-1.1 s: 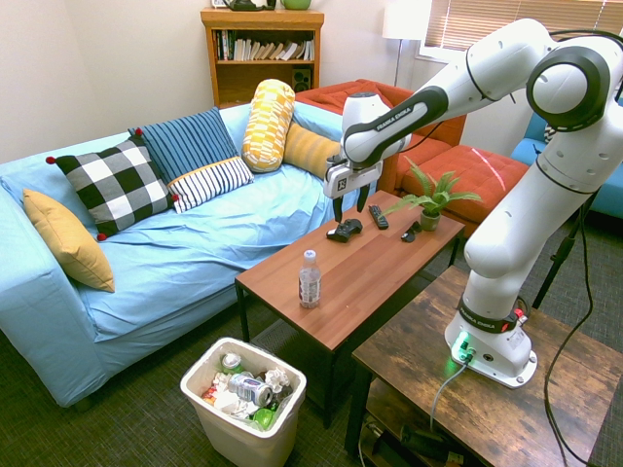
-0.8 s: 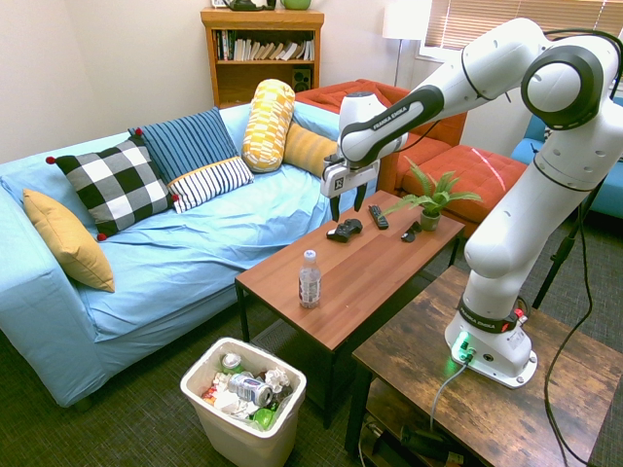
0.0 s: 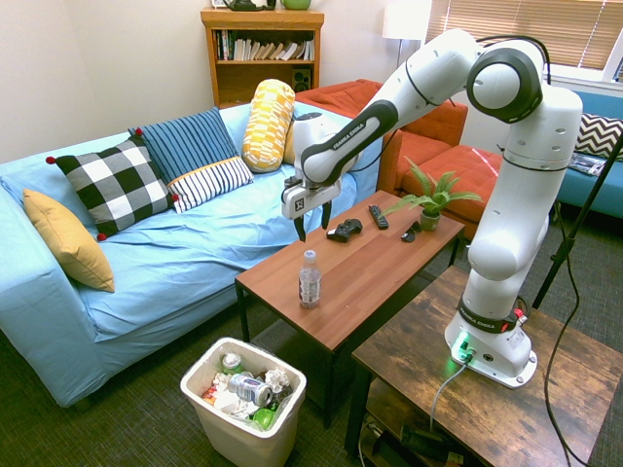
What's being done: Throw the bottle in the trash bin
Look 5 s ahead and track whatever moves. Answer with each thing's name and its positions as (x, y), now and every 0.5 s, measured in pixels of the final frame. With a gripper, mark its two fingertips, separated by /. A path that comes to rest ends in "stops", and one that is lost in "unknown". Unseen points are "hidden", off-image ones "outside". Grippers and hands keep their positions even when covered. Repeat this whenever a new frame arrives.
clear plastic bottle: (310, 281) (310, 281) (310, 281) (310, 281) (310, 281) (309, 280) (292, 282) (263, 299) (238, 332) (227, 354) (227, 373)
robot gripper: (303, 241)/(324, 229) (303, 256)/(324, 242) (304, 264)/(324, 250) (303, 268)/(323, 254) (305, 269)/(321, 258) (307, 266)/(317, 259) (292, 269)/(302, 262) (263, 290)/(272, 281) (237, 327)/(245, 316) (224, 344)/(233, 330) (220, 344)/(235, 320)

